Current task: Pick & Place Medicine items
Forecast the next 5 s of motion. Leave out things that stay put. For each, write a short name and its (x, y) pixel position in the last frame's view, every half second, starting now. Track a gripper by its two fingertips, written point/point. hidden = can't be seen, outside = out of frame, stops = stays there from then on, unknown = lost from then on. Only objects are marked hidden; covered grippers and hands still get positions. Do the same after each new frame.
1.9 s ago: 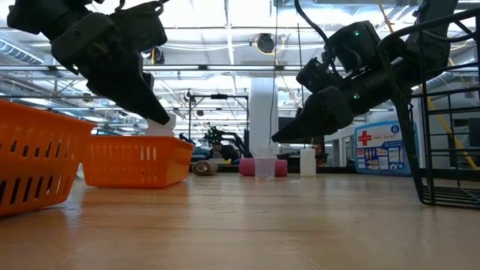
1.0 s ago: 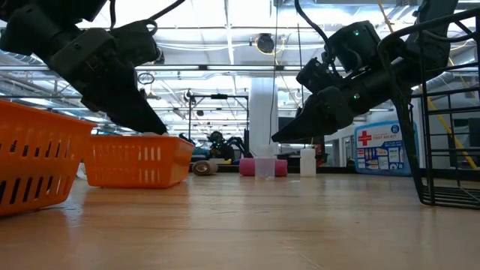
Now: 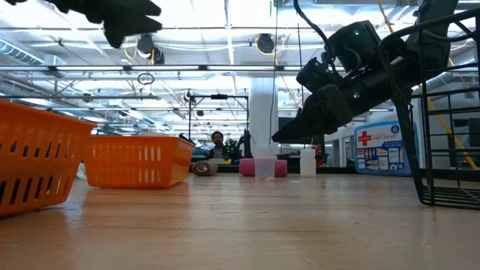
small white plastic bottle: (307, 162) (307, 162) (307, 162) (307, 162) (307, 162) (307, 162) (306, 162) (306, 162) (306, 162) (303, 157) (301, 153)
robot's left gripper: (164, 25)/(161, 10) (146, 35)/(147, 27) (151, 55)/(153, 50) (148, 14)/(148, 5) (143, 25)/(143, 17) (144, 29)/(145, 22) (146, 33)/(147, 26) (147, 36)/(148, 29) (149, 40)/(150, 34) stops
robot's right gripper: (280, 133)/(279, 135) (290, 98)/(296, 99) (320, 145)/(326, 143) (325, 159)/(331, 157) (316, 171)/(325, 169) (307, 172)/(315, 170) (310, 173)/(315, 171) (309, 172)/(314, 170) (309, 172)/(314, 170) (301, 161)/(306, 160) (300, 160)/(305, 160)

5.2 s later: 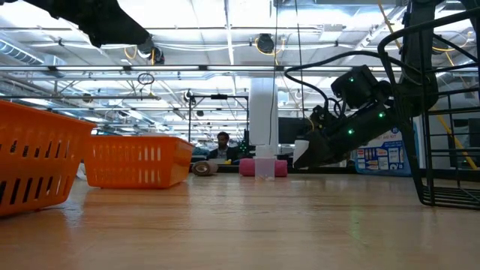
small white plastic bottle: (301, 153) (314, 138) (327, 124) (336, 115) (333, 110) (323, 98) (325, 82) (330, 66) (331, 60) (329, 62) (313, 71)
robot's left gripper: (149, 41)/(150, 34) (149, 41)/(151, 34) (149, 41)/(151, 34) (149, 41)/(151, 34) (149, 41)/(150, 34) (149, 41)/(150, 34) (149, 41)/(150, 34) (149, 41)/(150, 34) (149, 40)/(150, 34) (153, 26)/(156, 14) (175, 23)/(178, 8)
robot's right gripper: (300, 160)/(305, 160) (301, 152)/(306, 151) (325, 130)/(329, 129) (334, 124)/(340, 123) (331, 120)/(336, 120) (319, 106)/(323, 107) (312, 89)/(312, 93) (324, 71)/(318, 80) (330, 65)/(322, 75) (326, 69)/(320, 78) (314, 77)/(309, 85)

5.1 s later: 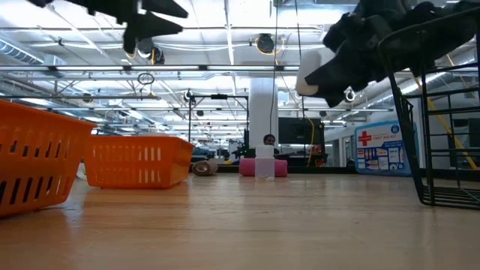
small white plastic bottle: (309, 73) (293, 80) (277, 87) (270, 90) (270, 90) (272, 94) (272, 94) (273, 95) (273, 95) (274, 95) (235, 81)
robot's left gripper: (186, 27)/(189, 13) (225, 58)/(233, 41) (257, 82)/(263, 61) (269, 85)/(279, 65) (274, 100)/(283, 86) (272, 92)/(278, 81) (273, 82)/(279, 67) (274, 88)/(280, 75) (272, 90)/(277, 77) (277, 85)/(279, 79) (254, 50)/(257, 44)
robot's right gripper: (307, 81)/(302, 89) (285, 111)/(282, 117) (274, 104)/(270, 109) (271, 103)/(267, 108) (272, 105)/(268, 110) (273, 107)/(269, 112) (275, 109)/(270, 113) (275, 111)/(271, 115) (275, 111)/(271, 115) (275, 110)/(271, 114) (279, 111)/(272, 118)

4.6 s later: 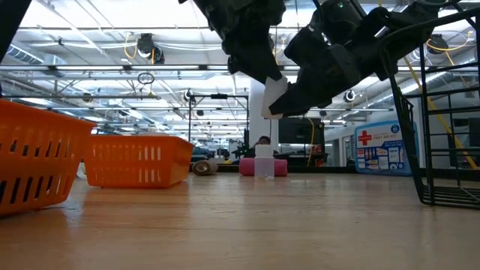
small white plastic bottle: (275, 95) (225, 77) (181, 72) (169, 125) (163, 150) (147, 154) (141, 157) (139, 161) stops
robot's left gripper: (277, 84)/(280, 78) (241, 43)/(244, 37) (182, 63)/(185, 55) (168, 117)/(171, 111) (165, 140)/(169, 136) (149, 146)/(153, 143) (144, 147)/(149, 143) (145, 141)/(153, 133) (154, 75)/(159, 56) (139, 37)/(141, 17) (135, 42)/(139, 27)
robot's right gripper: (275, 109)/(270, 114) (281, 113)/(274, 121) (280, 111)/(272, 119) (277, 107)/(270, 115) (276, 105)/(269, 113) (276, 105)/(269, 114) (276, 105)/(269, 113) (276, 105)/(269, 113) (277, 108)/(270, 116) (292, 103)/(288, 111) (290, 97)/(288, 106)

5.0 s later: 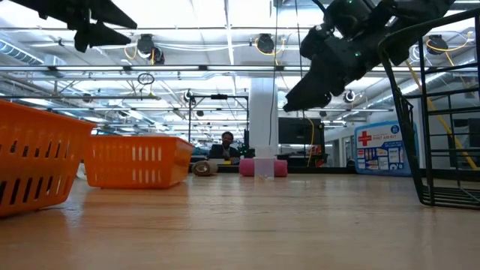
pink bandage roll: (263, 167) (263, 167) (262, 167) (262, 167) (253, 120) (246, 81) (247, 81) (247, 82) (247, 83) (236, 62) (143, 9)
robot's left gripper: (135, 42)/(139, 27) (131, 57)/(139, 47) (131, 57)/(139, 48) (135, 57)/(144, 47) (148, 67)/(160, 56) (199, 56)/(207, 43) (229, 50)/(238, 33) (261, 82)/(268, 72) (246, 94)/(254, 87) (236, 70)/(238, 67) (152, 16)/(154, 10)
robot's right gripper: (290, 97)/(288, 106) (279, 123)/(284, 124) (277, 163)/(283, 160) (280, 165)/(282, 163) (269, 119)/(270, 119) (266, 88)/(266, 89) (268, 92)/(269, 92) (271, 93)/(270, 93) (270, 91)/(270, 91) (269, 87)/(268, 88) (285, 86)/(283, 88)

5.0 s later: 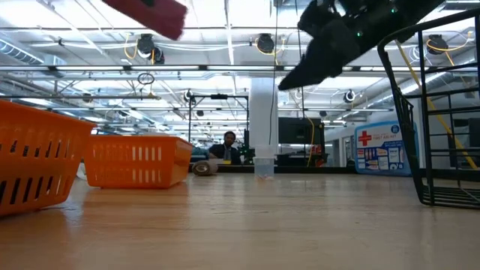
pink bandage roll: (143, 9) (56, 0) hidden hidden hidden hidden hidden hidden hidden hidden hidden
robot's left gripper: (152, 16)/(154, 10) outside outside outside outside outside outside (289, 3)/outside (229, 41)/(236, 27) (178, 90)/(188, 81) (161, 123)/(175, 113)
robot's right gripper: (285, 86)/(283, 88) (282, 72)/(281, 75) (278, 61)/(277, 65) (278, 59)/(277, 63) (278, 59)/(277, 63) (278, 59)/(277, 63) (287, 76)/(285, 79) (297, 94)/(295, 96) (295, 76)/(294, 78) (294, 71)/(294, 74) (300, 80)/(300, 83)

